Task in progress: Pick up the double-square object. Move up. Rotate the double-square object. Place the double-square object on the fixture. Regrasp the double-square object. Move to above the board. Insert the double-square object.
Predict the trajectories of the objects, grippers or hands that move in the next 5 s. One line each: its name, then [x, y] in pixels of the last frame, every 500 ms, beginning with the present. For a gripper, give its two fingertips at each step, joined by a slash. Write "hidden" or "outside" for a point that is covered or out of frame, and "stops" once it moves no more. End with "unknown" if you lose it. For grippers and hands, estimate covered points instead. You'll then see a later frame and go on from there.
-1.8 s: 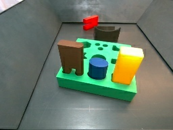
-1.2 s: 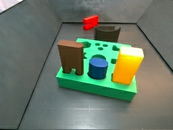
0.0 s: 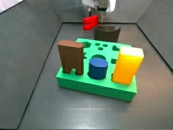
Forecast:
red double-square peg: [91, 23] [91, 23] [91, 23] [93, 21] [92, 14] [85, 13] [77, 11] [72, 9] [71, 8] stops
gripper: [101, 22]/[91, 19] [98, 23]/[93, 21] [98, 23]/[93, 22] [99, 22]/[94, 20] [98, 14]/[93, 13] [91, 11]/[85, 10] [81, 10]/[75, 8] [80, 10]/[76, 8] [79, 10]/[77, 8] [77, 10]/[79, 8] [76, 10]/[80, 8]

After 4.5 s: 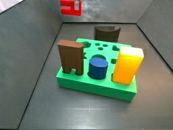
red double-square peg: [71, 8] [72, 7] [74, 7] [76, 7] [77, 7] [77, 12] [78, 18] [78, 22] [78, 26] stops
gripper: [77, 10]/[79, 8] [76, 10]/[80, 8] [75, 10]/[81, 8] [75, 10]/[81, 9] [74, 9]/[82, 9] [74, 12]/[81, 13] [75, 23]/[81, 23] [75, 29]/[82, 29] [75, 29]/[82, 29] [72, 28]/[86, 28] [71, 18]/[86, 18]

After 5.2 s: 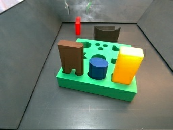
gripper: [71, 14]/[86, 14] [70, 13]/[85, 12] [71, 14]/[84, 11] [73, 15]/[82, 10] [76, 16]/[80, 10] [79, 16]/[77, 10] [81, 15]/[75, 10] [84, 15]/[73, 11] [85, 14]/[71, 12] [86, 13]/[70, 12] [85, 18]/[70, 17]

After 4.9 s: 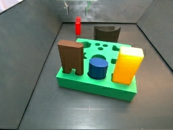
red double-square peg: [78, 26] [78, 26] [78, 26] [78, 24] [78, 17] [77, 7] [77, 0] hidden hidden hidden [103, 0]
gripper: [86, 16]/[70, 16] [85, 25]/[71, 25] [85, 32]/[71, 32] [82, 31]/[76, 31] [82, 24]/[75, 24] [82, 15]/[75, 15] [82, 4]/[74, 4] outside outside outside [106, 2]/[98, 3]

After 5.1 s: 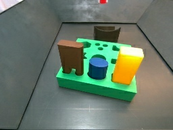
red double-square peg: [103, 0] [108, 0] [108, 1] [107, 9] [107, 16] [107, 22] [107, 24] stops
gripper: [108, 3]/[100, 4] [115, 4]/[106, 4] [115, 4]/[106, 4] [113, 12]/[105, 12] [112, 27]/[104, 27] [112, 28]/[105, 28] [117, 27]/[101, 27] [121, 14]/[103, 14] [124, 2]/[104, 1] [124, 1]/outside [123, 1]/outside

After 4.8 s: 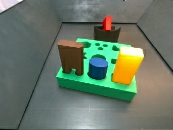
red double-square peg: [107, 24] [107, 24] [107, 24] [107, 24] [107, 24] [107, 24] [107, 24] [107, 24] [107, 22] [107, 18] [107, 13]
gripper: [124, 1]/outside [123, 1]/outside outside outside outside [119, 0]/outside [116, 14]/[99, 14] [114, 25]/[98, 25] [114, 27]/[99, 28] [110, 27]/[103, 27] [110, 15]/[103, 15]

